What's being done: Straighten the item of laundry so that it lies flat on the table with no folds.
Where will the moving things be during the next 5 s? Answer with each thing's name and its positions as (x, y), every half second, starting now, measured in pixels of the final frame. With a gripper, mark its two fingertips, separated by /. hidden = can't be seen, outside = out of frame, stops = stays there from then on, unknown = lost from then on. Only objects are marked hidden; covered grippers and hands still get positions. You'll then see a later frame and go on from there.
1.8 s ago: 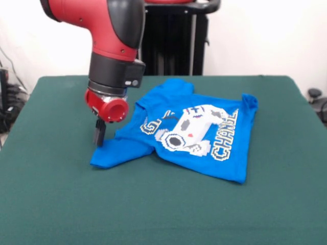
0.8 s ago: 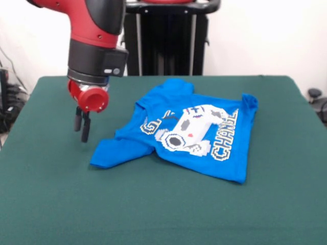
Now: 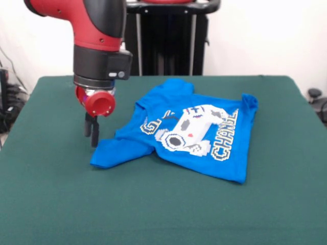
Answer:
gripper: (90, 145)/(85, 137) (95, 142)/(91, 134) (98, 143)/(93, 135) (100, 145)/(96, 138) (106, 148)/(101, 141) (114, 151)/(108, 144) (118, 155)/(112, 147) (114, 153)/(114, 153) stops

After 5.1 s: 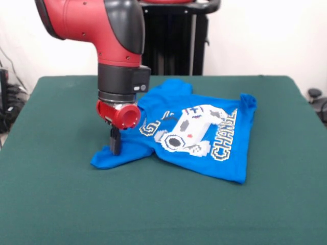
blue printed T-shirt: (184, 133) (181, 136) (174, 143) (165, 153) (163, 158) stops
gripper: (113, 154)/(113, 154) (110, 160)/(110, 160) (105, 167)/(105, 167) (90, 178)/(90, 178) (92, 187)/(81, 182) (87, 178)/(76, 173) (85, 156)/(75, 153) (89, 152)/(81, 148) (115, 153)/(106, 149) (120, 150)/(111, 146) (129, 152)/(120, 149)

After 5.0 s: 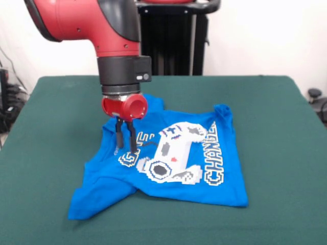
gripper: (130, 152)/(121, 148) (137, 149)/(128, 145) (138, 145)/(128, 140) (130, 141)/(121, 135) (129, 141)/(120, 135) (129, 141)/(120, 135) (129, 141)/(120, 135) (124, 135)/(116, 128) (120, 120)/(113, 113) (114, 111)/(106, 105) (68, 84)/(61, 78)

